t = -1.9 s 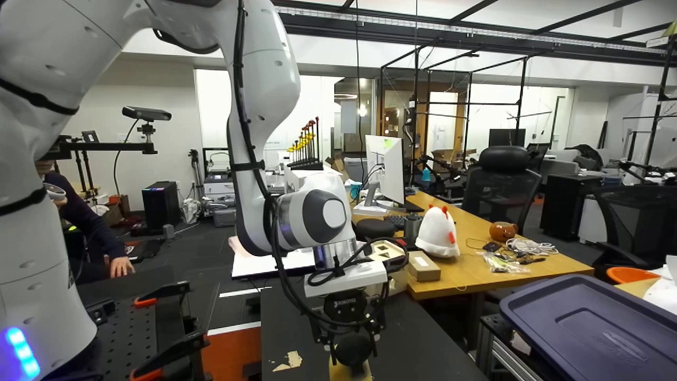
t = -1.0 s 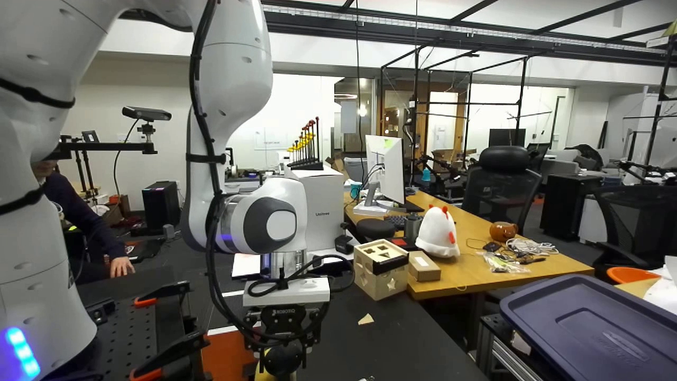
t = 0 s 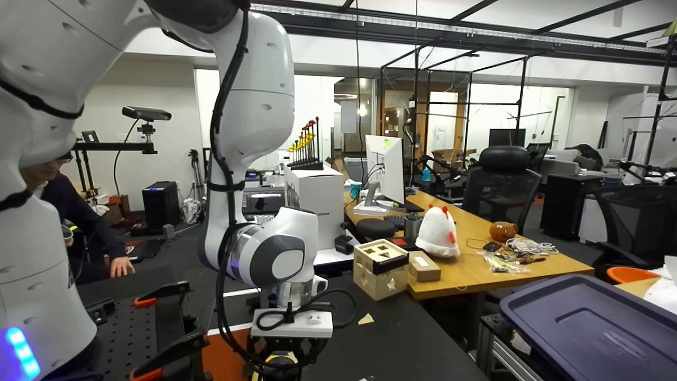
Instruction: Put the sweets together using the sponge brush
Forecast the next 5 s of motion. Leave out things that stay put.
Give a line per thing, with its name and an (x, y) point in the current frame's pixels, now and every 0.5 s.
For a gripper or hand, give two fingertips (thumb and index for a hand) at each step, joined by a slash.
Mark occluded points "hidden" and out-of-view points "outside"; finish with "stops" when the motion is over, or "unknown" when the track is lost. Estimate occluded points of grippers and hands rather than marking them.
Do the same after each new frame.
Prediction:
yellow sponge brush with black knob: (275, 380) (289, 380) (303, 380) (324, 380) (362, 378) (371, 378) (371, 377) (371, 379) hidden hidden hidden
human hand on the left: (66, 231)/(73, 239) (72, 237)/(83, 246) (78, 234)/(92, 241) (84, 231)/(101, 236) (88, 227)/(105, 231) (74, 210)/(89, 214) (57, 197)/(71, 202) (59, 209)/(71, 215) (66, 225)/(79, 230) outside (64, 240)/(71, 248)
gripper: (298, 379)/(264, 380) outside outside outside (386, 360)/(355, 368) (397, 362)/(365, 370) (400, 357)/(363, 367) (399, 367)/(357, 380) (398, 376)/outside outside outside

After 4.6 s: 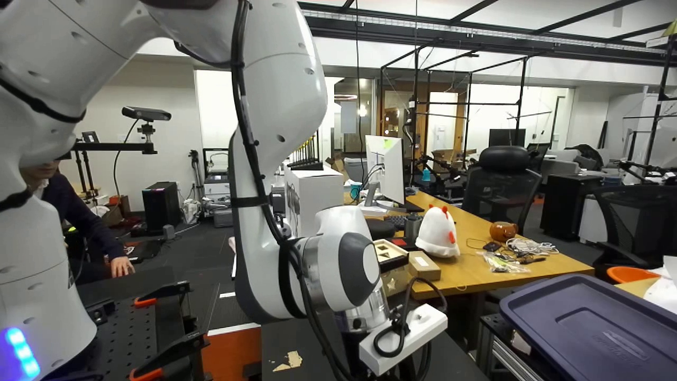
yellow sponge brush with black knob: hidden hidden hidden hidden hidden (372, 379) (379, 380) (354, 377) (313, 370) (306, 345) (312, 316)
human hand on the left: outside (64, 240)/(72, 248) (73, 239)/(85, 246) (79, 234)/(94, 239) (74, 226)/(88, 231) (77, 221)/(92, 226) (64, 198)/(77, 203) (55, 187)/(69, 195) (64, 192)/(78, 200) (88, 199)/(102, 205) (108, 205)/(121, 210)
gripper: outside outside outside outside (395, 373)/outside (390, 356)/outside (403, 358)/outside (385, 355)/(354, 374) (342, 355)/(303, 360) (332, 328)/(298, 323) (336, 301)/(306, 296)

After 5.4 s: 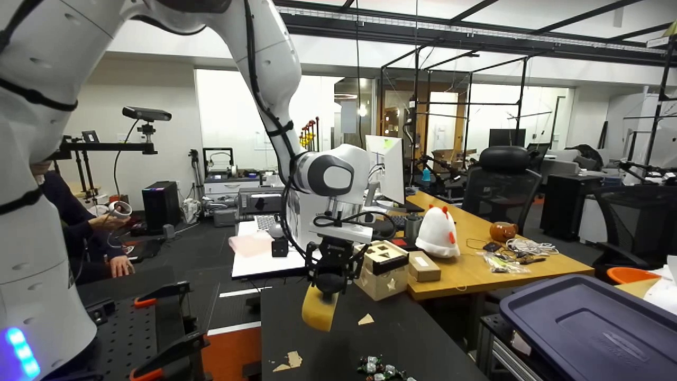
yellow sponge brush with black knob: (322, 304) (324, 318) (330, 331) (340, 342) (349, 351) (359, 359) (365, 362) (364, 360) (338, 335) (315, 308) (305, 291)
small wrapped sweets: (385, 373) (385, 373) (385, 373) (385, 373) (387, 373) (395, 377) stops
human hand on the left: (112, 214)/(127, 220) (117, 226)/(130, 233) (108, 235)/(120, 243) (99, 242)/(112, 250) (98, 242)/(111, 249) (98, 247)/(111, 254) (91, 230)/(105, 237) (81, 207)/(96, 214) (78, 192)/(93, 198) (93, 193)/(107, 199) (107, 198)/(120, 203)
gripper: (343, 292)/(316, 286) (344, 311)/(320, 300) (351, 328)/(329, 313) (362, 343)/(342, 323) (372, 354)/(352, 332) (379, 362)/(359, 339) (389, 373)/(367, 350) (386, 362)/(361, 345) (358, 326)/(331, 317) (334, 295)/(307, 292) (323, 277)/(298, 276)

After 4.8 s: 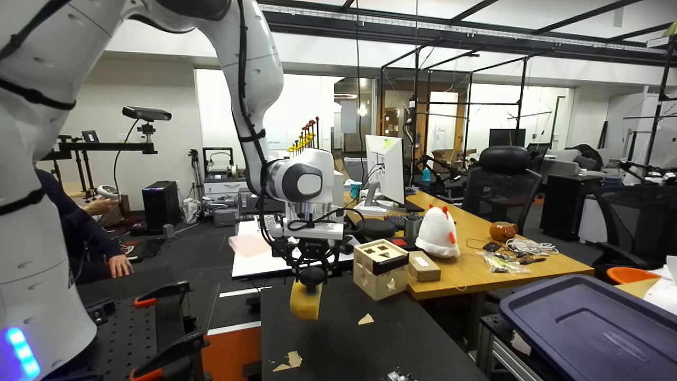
yellow sponge brush with black knob: (307, 294) (302, 286) (298, 286) (300, 291) (302, 291) (303, 294) (317, 294) (322, 295) stops
human hand on the left: (104, 197)/(117, 202) (112, 200)/(125, 205) (118, 205)/(130, 210) (121, 208)/(133, 214) (120, 208)/(133, 215) (114, 204)/(130, 208) (106, 195)/(121, 199) (108, 198)/(123, 202) (114, 206)/(128, 209) (117, 211)/(132, 214) (115, 213)/(131, 216)
gripper: (325, 282)/(300, 281) (320, 273)/(297, 272) (314, 275)/(292, 273) (315, 282)/(294, 278) (317, 282)/(297, 278) (320, 284)/(295, 279) (337, 285)/(310, 280) (349, 279)/(319, 274) (359, 277)/(329, 273) (353, 282)/(324, 278) (340, 282)/(313, 277)

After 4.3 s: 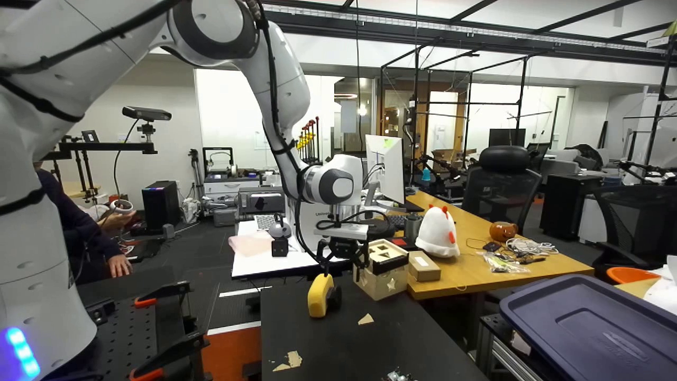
human hand on the left: (117, 211)/(132, 214) (116, 212)/(131, 216) (115, 214)/(130, 217) (113, 215)/(129, 219) (110, 211)/(125, 216) (110, 208)/(125, 212) (114, 209)/(129, 213) (118, 214)/(133, 217) (120, 218)/(134, 222) (111, 216)/(125, 218) (104, 213)/(118, 215)
gripper: (358, 279)/(328, 276) (343, 283)/(316, 279) (333, 284)/(307, 278) (325, 289)/(300, 282) (323, 289)/(297, 281) (324, 286)/(299, 278) (340, 284)/(314, 277) (349, 286)/(323, 280) (348, 288)/(323, 283) (349, 290)/(324, 285) (345, 294)/(321, 288)

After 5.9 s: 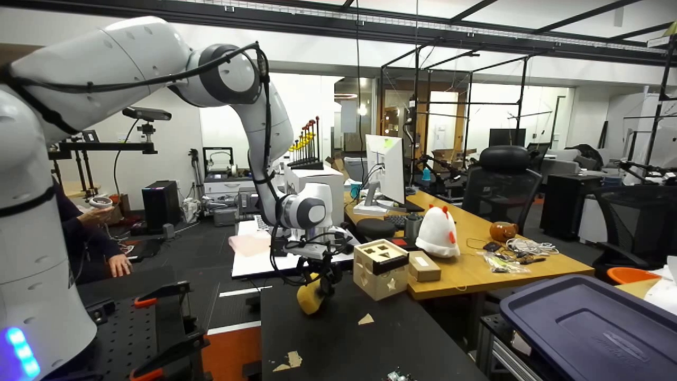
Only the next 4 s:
human hand on the left: (98, 207)/(112, 211) (94, 206)/(109, 209) (88, 204)/(102, 207) (90, 200)/(106, 203) (92, 194)/(108, 194) (93, 183)/(110, 183) (95, 172)/(112, 173) (95, 162)/(112, 163) (93, 156)/(109, 155)
human hand on the right: (112, 276)/(127, 274) (112, 276)/(127, 274) (112, 276)/(127, 274) (112, 276)/(127, 274) (112, 276)/(127, 274) (111, 275)/(125, 274) (94, 271)/(104, 274) (70, 267)/(76, 275) (70, 268)/(76, 276)
gripper: (332, 293)/(309, 287) (326, 294)/(304, 288) (322, 294)/(300, 290) (312, 296)/(289, 292) (330, 294)/(307, 292) (350, 283)/(324, 285) (366, 269)/(334, 269) (365, 252)/(330, 245) (359, 233)/(329, 224)

